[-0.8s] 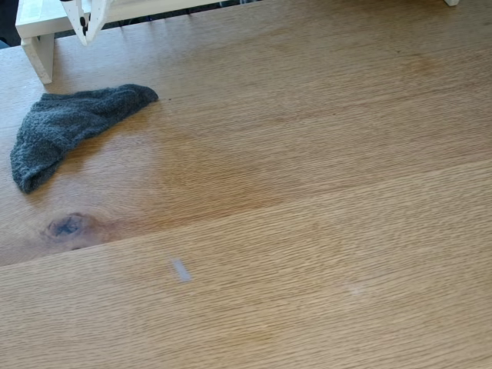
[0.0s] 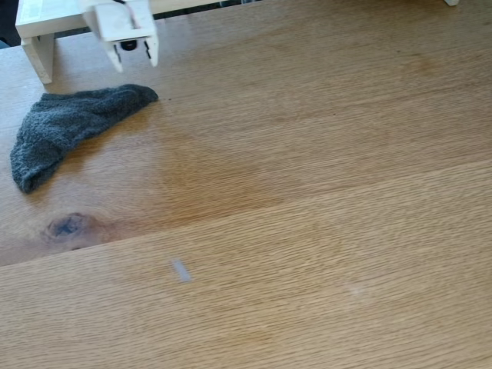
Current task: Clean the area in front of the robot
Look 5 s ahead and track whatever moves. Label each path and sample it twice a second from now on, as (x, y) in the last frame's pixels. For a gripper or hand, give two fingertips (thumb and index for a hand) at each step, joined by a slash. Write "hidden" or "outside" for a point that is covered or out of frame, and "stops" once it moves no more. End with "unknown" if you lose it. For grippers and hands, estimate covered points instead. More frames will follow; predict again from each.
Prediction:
dark gray cloth: (71, 127) (71, 131) (72, 135) (72, 138) (203, 145) (248, 199) (234, 244) (181, 245) (140, 237) (217, 235) (133, 225)
white robot gripper: (120, 72)/(155, 66) (91, 93)/(122, 88) (63, 114)/(89, 110) (34, 135)/(57, 132) (173, 143)/(196, 128) (221, 205)/(244, 188) (207, 253)/(230, 239) (149, 247)/(174, 238) (102, 231)/(129, 228) (188, 240)/(211, 228) (98, 225)/(123, 219)
human hand: outside outside outside outside outside (490, 96)/(490, 131) (446, 76)/(456, 108) outside outside (490, 73)/(490, 105) outside

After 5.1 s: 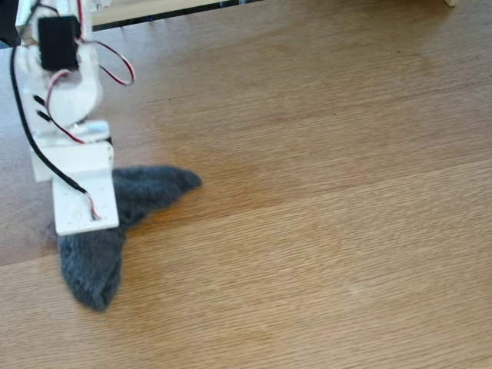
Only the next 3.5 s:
dark gray cloth: (114, 221) (8, 104) (37, 114) stops
white robot gripper: (77, 221)/(103, 217) outside (0, 118)/(24, 112) (68, 101)/(91, 101) (100, 58)/(105, 55) (109, 53)/(114, 49) (119, 48)/(123, 44) (126, 44)/(131, 40)

